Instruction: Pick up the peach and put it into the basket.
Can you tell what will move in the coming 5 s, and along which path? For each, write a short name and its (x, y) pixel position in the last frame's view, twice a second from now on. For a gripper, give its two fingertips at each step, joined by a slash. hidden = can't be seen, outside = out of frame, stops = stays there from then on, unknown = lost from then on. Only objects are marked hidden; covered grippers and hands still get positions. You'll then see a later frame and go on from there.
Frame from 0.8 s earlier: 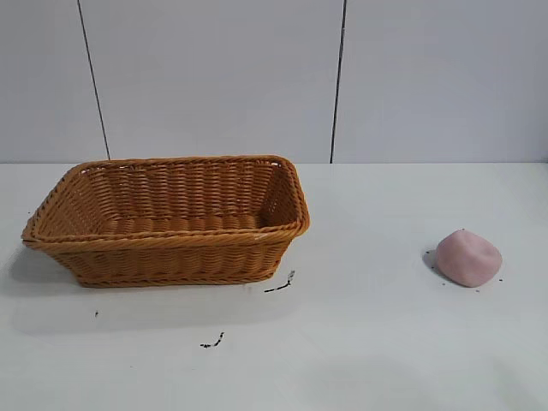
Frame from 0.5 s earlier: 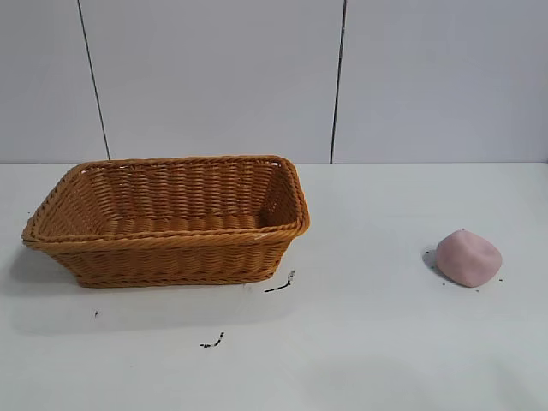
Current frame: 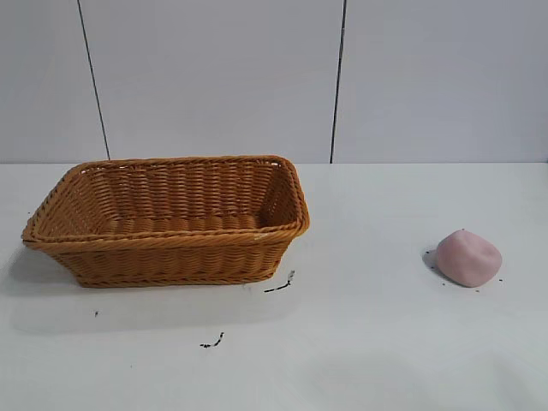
pink peach: (468, 258) (468, 258) (468, 258) (468, 258) (468, 258) (463, 245) (438, 182) (413, 119) (334, 75) (209, 160) (182, 188)
black robot gripper: outside outside outside (458, 235)/(543, 233) (444, 246)/(526, 244) (428, 246)/(503, 243) (412, 186)/(469, 180) (397, 127)/(435, 117) (325, 85)/(349, 72) (202, 170)/(222, 155) (224, 169)/(255, 157)

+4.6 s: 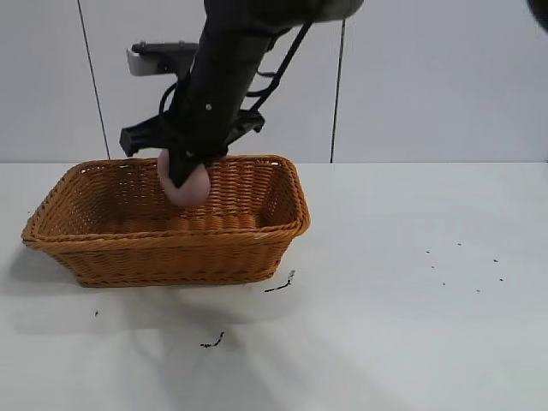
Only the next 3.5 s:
pink peach: (184, 176) (181, 191) (178, 206) (175, 221) stops
black robot gripper: (177, 187)/(196, 172) (235, 164)/(270, 154) (293, 142)/(343, 135) (351, 120)/(417, 116) (417, 126)/(483, 127) (480, 105)/(524, 105) (518, 92)/(546, 92) outside

